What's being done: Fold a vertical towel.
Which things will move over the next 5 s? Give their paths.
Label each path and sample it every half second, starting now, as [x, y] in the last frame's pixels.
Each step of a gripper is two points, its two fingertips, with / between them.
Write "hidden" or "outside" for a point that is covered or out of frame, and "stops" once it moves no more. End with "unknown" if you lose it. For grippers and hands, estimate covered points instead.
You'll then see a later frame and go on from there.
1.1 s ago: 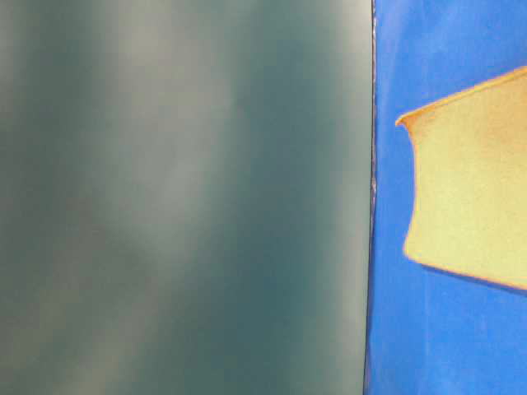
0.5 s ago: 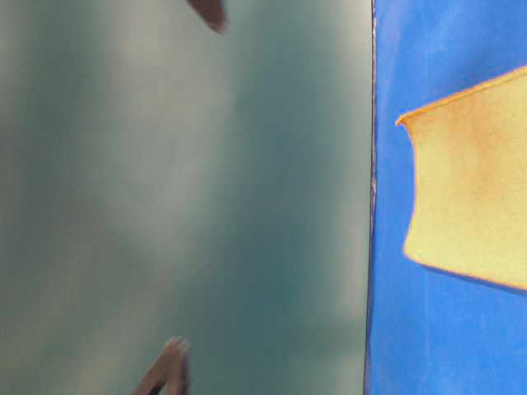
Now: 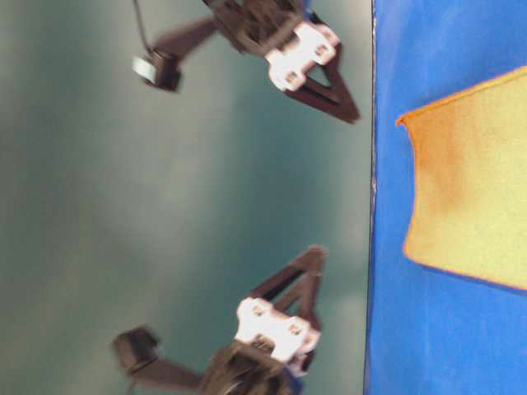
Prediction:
yellow-orange towel: [476, 183] [476, 183] [476, 183] [466, 187] [451, 193] [445, 194] [464, 194] [487, 191] [491, 188] stops
left gripper: [323, 249]/[315, 247] [387, 241]/[381, 238] [423, 237]/[418, 233] [399, 237]/[394, 233] [365, 241]/[359, 237] [354, 256]/[347, 252] [411, 270]/[402, 265] [500, 276]/[492, 270] [490, 285]/[485, 280] [394, 320]/[387, 314] [298, 355]/[290, 348]
right gripper: [352, 122]/[358, 117] [396, 134]/[401, 129] [419, 139]/[424, 134] [397, 136]/[402, 131] [364, 136]/[370, 131] [355, 137]/[361, 132] [395, 129]/[402, 123] [460, 114]/[468, 106] [448, 102]/[457, 92] [352, 76]/[361, 68] [257, 51]/[265, 43]

